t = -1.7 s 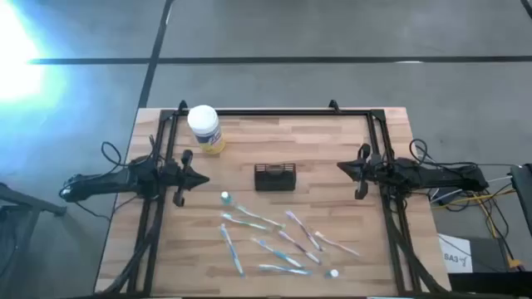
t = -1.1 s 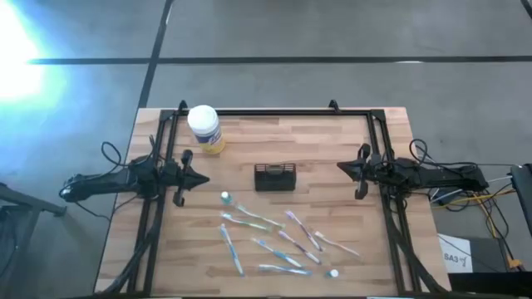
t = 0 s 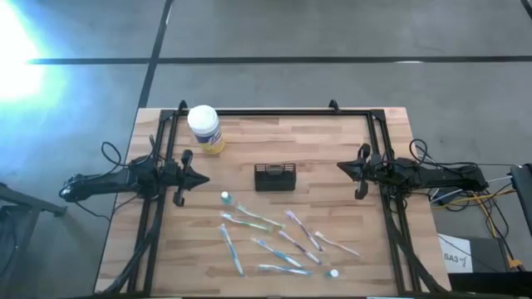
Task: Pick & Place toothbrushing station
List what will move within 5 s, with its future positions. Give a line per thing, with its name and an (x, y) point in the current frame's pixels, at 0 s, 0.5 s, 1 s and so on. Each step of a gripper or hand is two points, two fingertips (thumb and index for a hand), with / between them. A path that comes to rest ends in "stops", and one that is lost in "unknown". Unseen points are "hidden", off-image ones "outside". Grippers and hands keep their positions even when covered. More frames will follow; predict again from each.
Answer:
robot's left gripper: (207, 180)/(207, 180) (207, 180)/(207, 180) (207, 180)/(207, 180) (207, 180)/(207, 180) (206, 174)/(206, 175) (200, 161)/(200, 161) (208, 151)/(208, 151) (219, 166)/(221, 170) (227, 183)/(228, 196) (227, 188)/(227, 200) (228, 189)/(228, 201)

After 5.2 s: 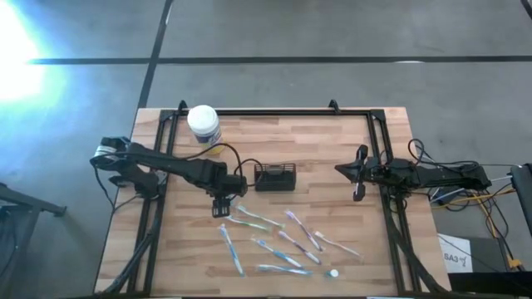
teal tube with white cap: (226, 198) (227, 198) (230, 194) (223, 195) (228, 189) (228, 191) (229, 184) (236, 164) hidden hidden hidden
robot's left gripper: (228, 189)/(228, 201) (228, 194)/(228, 199) (229, 189)/(228, 194) (216, 188)/(215, 193) (219, 184)/(218, 189) (219, 186)/(218, 191) (217, 178)/(216, 183) (232, 159)/(232, 165) (263, 169)/(263, 175) (271, 167)/(270, 173) (272, 168)/(271, 173)

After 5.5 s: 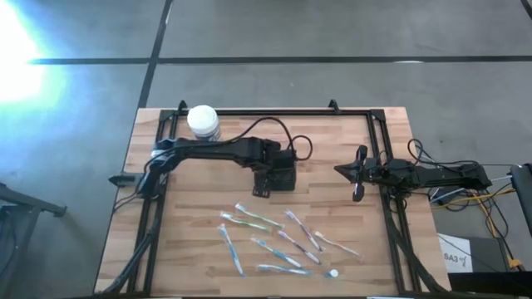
robot's left gripper: (271, 169)/(270, 174) (272, 173)/(270, 178) (272, 173)/(271, 178) (274, 170)/(273, 179) (277, 169)/(275, 179) (268, 159)/(267, 167) (236, 153)/(236, 154) (221, 157)/(221, 158) (217, 171)/(217, 171) (210, 170)/(210, 170) (213, 176)/(213, 176)

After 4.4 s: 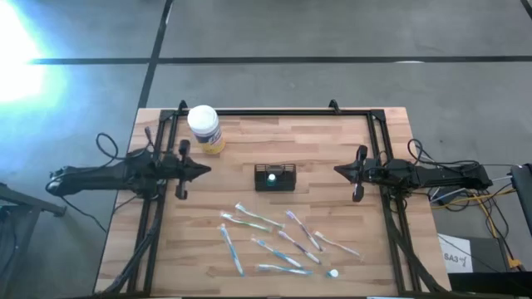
human hand: outside outside outside outside outside (33, 79)/(41, 79) (10, 78)/(18, 76) outside outside outside (54, 93)/(61, 95)
robot's left gripper: (211, 169)/(211, 169) (213, 175)/(213, 176) (213, 175)/(213, 176) (214, 174)/(214, 175) (214, 175)/(214, 176) stops
robot's right gripper: (334, 168)/(334, 168) (335, 167)/(335, 166) (341, 164)/(341, 163) (337, 189)/(337, 189) (340, 226)/(339, 226) (341, 264)/(337, 254) (334, 280)/(330, 266) (334, 284)/(331, 270) (334, 283)/(332, 269) (335, 280)/(333, 267) (334, 278)/(332, 268)

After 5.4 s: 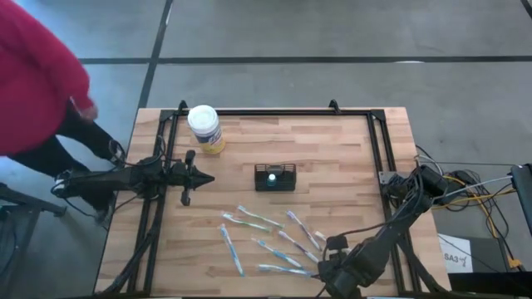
teal tube with white cap: hidden hidden (332, 223) (344, 208) (343, 204) (339, 199) (330, 181) (310, 173) (288, 169) hidden hidden
robot's right gripper: (334, 276)/(333, 270) (326, 261)/(324, 254) (343, 228)/(340, 221) (356, 208)/(354, 202) (353, 207)/(351, 201) (350, 205)/(348, 200) (342, 186)/(342, 180) (320, 170)/(321, 164) (293, 172)/(292, 167) (285, 174)/(283, 169) (281, 175)/(279, 170)

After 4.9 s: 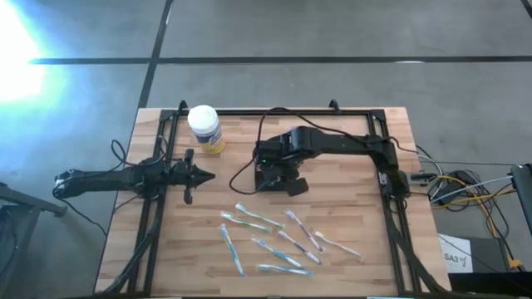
robot's left gripper: (215, 177)/(215, 178) (215, 177)/(215, 178) (215, 177)/(215, 178) (215, 177)/(215, 178) (215, 177)/(215, 178) (215, 177)/(215, 178) (215, 177)/(215, 178) (215, 177)/(215, 178) (215, 175)/(215, 177) (213, 166)/(214, 167) (214, 171)/(214, 172)
robot's right gripper: (281, 176)/(279, 171) (281, 177)/(279, 172) (279, 180)/(277, 175) (279, 184)/(277, 180) (281, 182)/(278, 177) (281, 181)/(277, 172) (281, 161)/(280, 151) (313, 171)/(312, 163) (318, 188)/(317, 183) (320, 192)/(319, 189) (323, 192)/(323, 189)

